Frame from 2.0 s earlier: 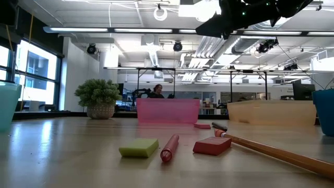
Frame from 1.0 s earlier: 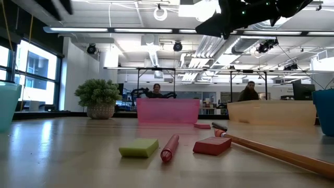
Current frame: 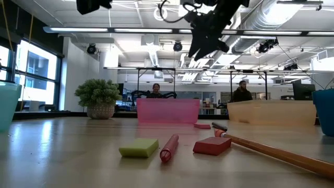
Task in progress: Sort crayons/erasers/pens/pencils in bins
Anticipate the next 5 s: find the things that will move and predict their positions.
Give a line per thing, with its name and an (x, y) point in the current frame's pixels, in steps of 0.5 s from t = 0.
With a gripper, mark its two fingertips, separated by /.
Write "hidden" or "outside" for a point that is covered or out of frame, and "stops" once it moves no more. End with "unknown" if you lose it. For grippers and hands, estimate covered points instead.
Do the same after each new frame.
black crayon: (219, 126) (219, 126) (219, 126) (219, 126) (220, 127) (223, 127) (227, 123) (201, 101) (188, 96) (179, 96) (171, 96)
robot's left gripper: (111, 7)/(111, 2) (117, 50)/(117, 48) (124, 47)/(124, 47) (116, 35)/(116, 35) (116, 33)/(116, 32) (115, 31)/(115, 31) (118, 28)/(118, 27) (119, 32)/(118, 30) (118, 43)/(119, 38) (116, 47)/(118, 44) (111, 51)/(115, 50)
robot's right gripper: (189, 57)/(194, 60) (190, 74)/(197, 77) (200, 91)/(210, 93) (215, 106)/(226, 107) (215, 123)/(227, 124) (223, 131)/(228, 131) (229, 128)/(230, 128) (207, 104)/(207, 105) (166, 73)/(167, 73) (167, 74)/(167, 74) (170, 93)/(170, 93)

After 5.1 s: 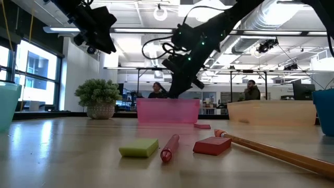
pink eraser: (202, 126) (202, 126) (202, 126) (202, 126) (202, 126) (202, 126) (202, 126) (202, 126) (205, 126) (208, 126) (213, 122)
robot's left gripper: (111, 53)/(115, 51) (114, 59)/(118, 57) (104, 66)/(107, 63) (97, 66)/(98, 63) (93, 63)/(94, 58) (82, 61)/(85, 55) (77, 60)/(78, 53) (79, 60)/(80, 54) (81, 59)/(82, 54) (84, 61)/(85, 56) (86, 61)/(85, 57)
robot's right gripper: (170, 96)/(170, 96) (173, 104)/(175, 105) (170, 95)/(176, 99) (162, 77)/(169, 82) (185, 86)/(195, 90) (198, 92)/(209, 94) (192, 95)/(207, 99) (191, 118)/(207, 121) (199, 129)/(212, 130) (211, 131)/(218, 131) (207, 129)/(214, 129)

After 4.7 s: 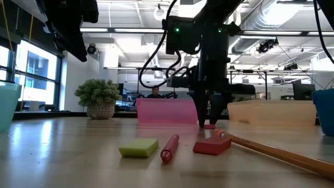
pink eraser: (209, 126) (215, 119) (223, 72) (271, 38) hidden hidden hidden hidden hidden hidden hidden
robot's left gripper: (85, 61)/(85, 56) (86, 61)/(86, 56) (98, 53)/(99, 47) (114, 32)/(114, 23) outside outside outside (107, 37)/(119, 27) (94, 71)/(108, 65) (120, 65)/(136, 57) outside
robot's right gripper: (209, 132)/(216, 132) (208, 120)/(215, 121) (217, 72)/(224, 74) (267, 39)/(271, 41) (313, 28)/(314, 30) outside outside outside outside outside outside

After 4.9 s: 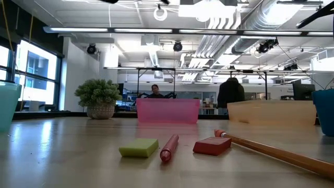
lime green eraser: (139, 148) (139, 148) (139, 148) (139, 148) (139, 148) (135, 148) (131, 148) (128, 148) (108, 148) (102, 148) (108, 144)
robot's left gripper: (169, 5)/outside (174, 11)/outside (150, 90)/(173, 81) (140, 109)/(162, 103) (133, 136)/(157, 133) (122, 161)/(145, 162) (109, 165)/(125, 170) (89, 177)/(103, 181) (91, 150)/(100, 152) (103, 154)/(115, 156) (101, 168)/(107, 172)

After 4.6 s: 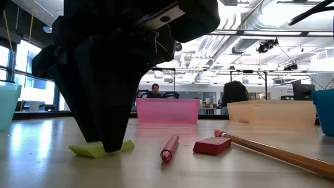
lime green eraser: (102, 148) (109, 143) (117, 138) (127, 134) (144, 137) (161, 139) stops
red crayon: (170, 148) (170, 148) (170, 148) (170, 148) (174, 146) (177, 145) stops
robot's left gripper: (105, 153)/(117, 156) (102, 167)/(108, 172) (111, 152)/(115, 155) (125, 123)/(129, 123) (145, 87)/(148, 85) (162, 75)/(162, 75) (150, 73)/(150, 63) (180, 87)/(177, 81) (186, 89)/(190, 79) (181, 107)/(177, 103) (168, 143)/(158, 155)

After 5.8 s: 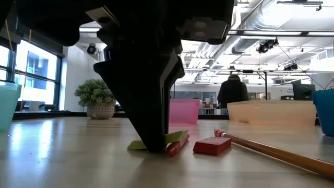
lime green eraser: (158, 140) (158, 140) (208, 91) (237, 53) (267, 15) (269, 14) (272, 14) (274, 20) hidden hidden hidden
red crayon: (178, 145) (178, 144) (185, 144) stops
robot's left gripper: (163, 149)/(160, 152) (162, 147)/(160, 149) (207, 99)/(209, 99) (247, 49)/(252, 48) (265, 20)/(269, 18) (268, 17)/(273, 16) (268, 18)/(273, 16) (268, 18)/(278, 14) (238, 32)/(252, 27) (165, 44)/(168, 45) (141, 34)/(141, 35)
robot's right gripper: outside outside outside outside/(316, 19) outside/(285, 24) outside/(278, 27) (273, 12)/(275, 17) (277, 21)/(277, 21) (303, 38)/(303, 39) outside outside

